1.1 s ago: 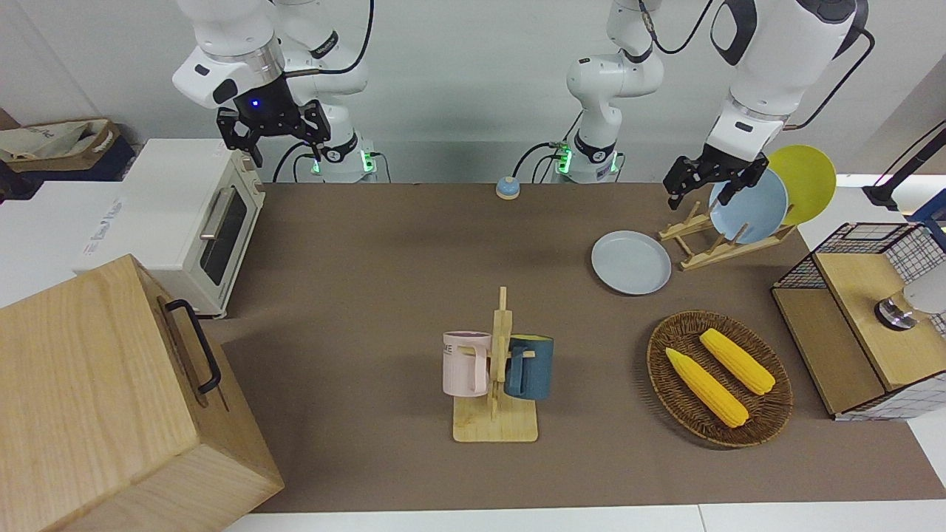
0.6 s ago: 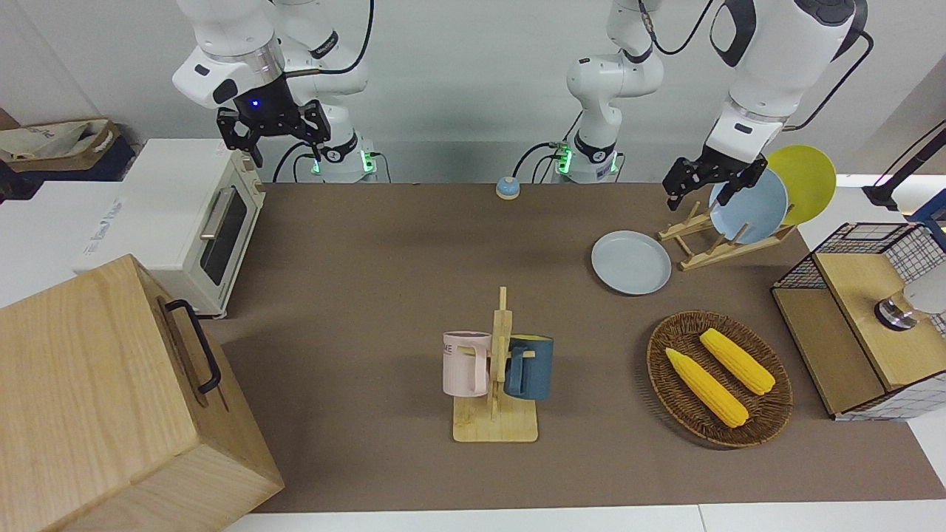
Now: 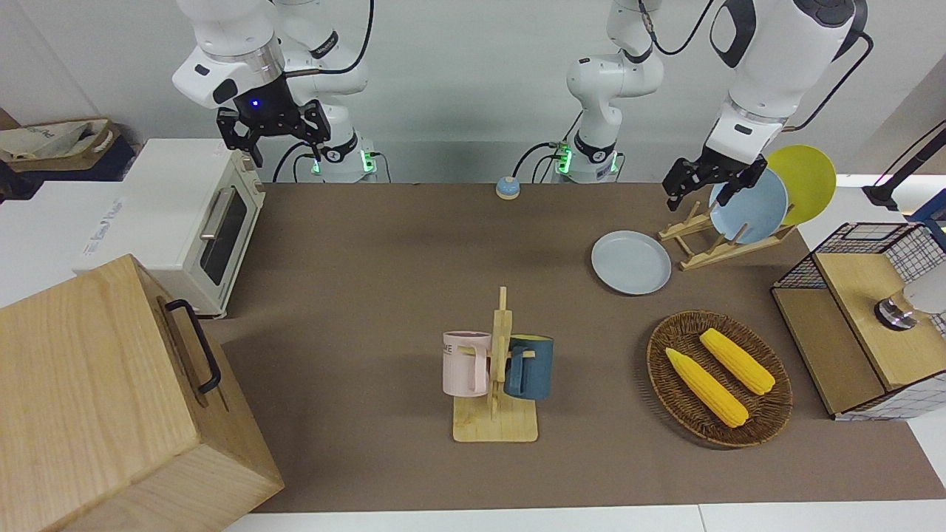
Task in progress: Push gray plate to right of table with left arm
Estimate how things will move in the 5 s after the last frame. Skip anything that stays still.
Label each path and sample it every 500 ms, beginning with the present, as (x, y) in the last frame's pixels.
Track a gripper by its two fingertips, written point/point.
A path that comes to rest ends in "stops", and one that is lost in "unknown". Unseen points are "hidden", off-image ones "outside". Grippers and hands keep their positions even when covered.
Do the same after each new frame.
gray plate: (631, 262) (631, 262) (631, 262) (631, 262) (631, 262) (631, 262) (631, 262) (628, 263) (628, 263) (624, 264) (598, 270)
right gripper: (671, 207)/(721, 204) (674, 205)/(721, 201) (677, 203)/(721, 199) (673, 212)/(713, 208) (664, 229)/(700, 226) (654, 247)/(688, 244) (654, 257)/(672, 253) (655, 257)/(658, 256) (655, 257)/(658, 256) (650, 257)/(653, 256) (624, 259)/(627, 257)

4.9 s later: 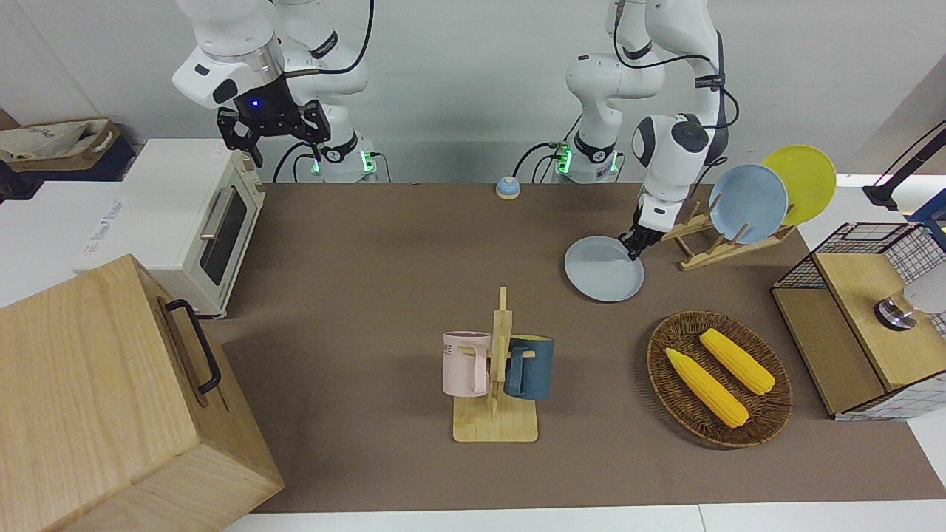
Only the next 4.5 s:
gray plate: (605, 269) (556, 273) (506, 275) (470, 273) (454, 273) stops
right gripper: (630, 259)/(633, 257) (582, 260)/(585, 258) (528, 259)/(531, 257) (494, 256)/(497, 254) (477, 256)/(480, 254) (472, 261)/(485, 253) (471, 259)/(496, 245) (518, 244)/(551, 232) (581, 225)/(621, 217) (645, 205)/(692, 202)

